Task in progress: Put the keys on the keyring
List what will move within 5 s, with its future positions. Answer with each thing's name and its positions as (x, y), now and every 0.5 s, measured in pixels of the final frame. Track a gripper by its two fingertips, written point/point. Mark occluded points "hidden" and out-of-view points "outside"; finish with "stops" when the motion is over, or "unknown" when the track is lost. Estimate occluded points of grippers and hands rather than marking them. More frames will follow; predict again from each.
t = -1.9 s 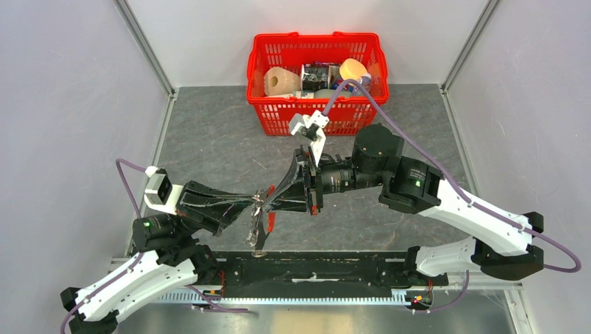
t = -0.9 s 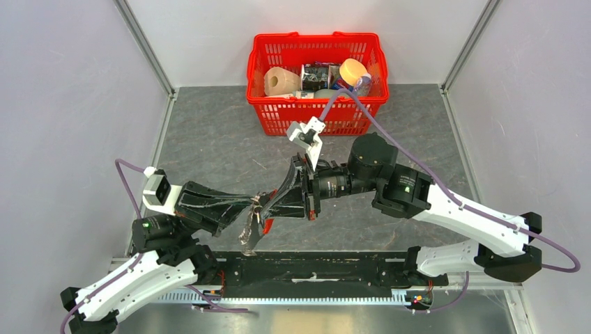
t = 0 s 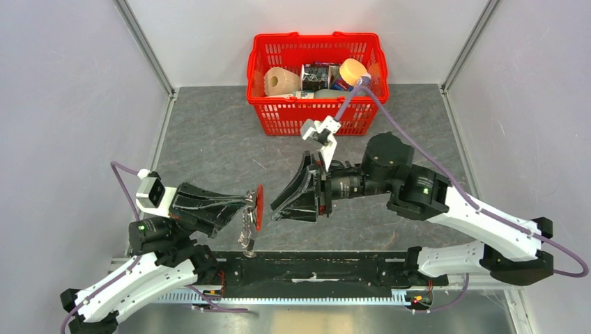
red-handled metal keyring holder with keys: (253, 216) (252, 210) (251, 211) (248, 214) (251, 212) (249, 216) (245, 217) (273, 232) (301, 264) (300, 267) (286, 265)
robot's left gripper: (246, 198)/(246, 198) (244, 192)/(244, 192) (243, 190)/(243, 190) (241, 191)/(241, 191) (242, 191)/(242, 191) (239, 192)/(239, 192) (238, 191)/(238, 191) (227, 215)/(226, 220) (275, 236)/(274, 240) (278, 251)/(277, 254) (278, 253)/(277, 257)
robot's right gripper: (271, 214)/(271, 205) (260, 208)/(261, 198) (254, 202)/(255, 192) (247, 199)/(248, 192) (246, 196)/(246, 192) (246, 196)/(246, 192) (244, 194)/(244, 194) (270, 213)/(270, 213) (301, 248)/(301, 248) (301, 259)/(301, 259) (287, 255)/(287, 255)

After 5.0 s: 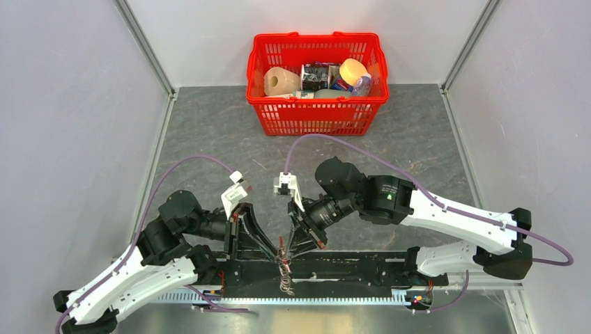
red-handled metal keyring holder with keys: (284, 265) (282, 268) (281, 270) (280, 271) (278, 272) (277, 273) (271, 263) (263, 257) (262, 252) (260, 247) (256, 247)
robot's left gripper: (278, 253)/(276, 257) (277, 253)/(276, 257) (278, 253)/(276, 256) (278, 253)/(276, 256) (278, 254)/(277, 255) (277, 254)/(277, 254) (266, 246)/(266, 246) (254, 242)/(254, 242) (255, 237)/(255, 237) (256, 233)/(256, 233) (253, 231)/(253, 231)
robot's right gripper: (286, 255)/(286, 255) (283, 256)/(283, 256) (281, 258)/(281, 258) (279, 258)/(279, 258) (279, 256)/(279, 256) (279, 257)/(279, 257) (290, 251)/(289, 241) (274, 239)/(273, 228) (274, 244)/(272, 231) (268, 241)/(265, 231) (263, 239)/(263, 239)

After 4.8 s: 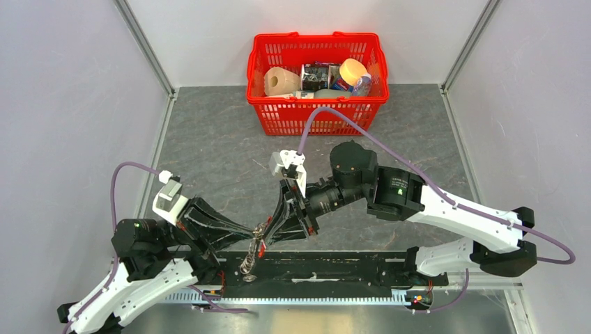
red-handled metal keyring holder with keys: (256, 247) (256, 248) (252, 245) (247, 247) (258, 231) (274, 212) (289, 202) (290, 202) (296, 196) (305, 191) (306, 192)
robot's left gripper: (253, 232)/(253, 232) (250, 230)/(250, 230) (247, 227)/(247, 227) (246, 224)/(246, 224) (248, 217)/(248, 217) (272, 189)/(272, 189) (284, 184)/(284, 184) (282, 189)/(282, 189) (285, 196)/(285, 196) (292, 199)/(292, 199) (292, 198)/(304, 199)
robot's right gripper: (264, 240)/(264, 237) (261, 239)/(261, 239) (256, 240)/(256, 240) (255, 240)/(254, 232) (301, 226)/(303, 199) (321, 208)/(341, 189) (326, 216)/(349, 202) (327, 218)/(352, 207) (327, 220)/(352, 209) (329, 220)/(354, 211) (332, 218)/(357, 209)

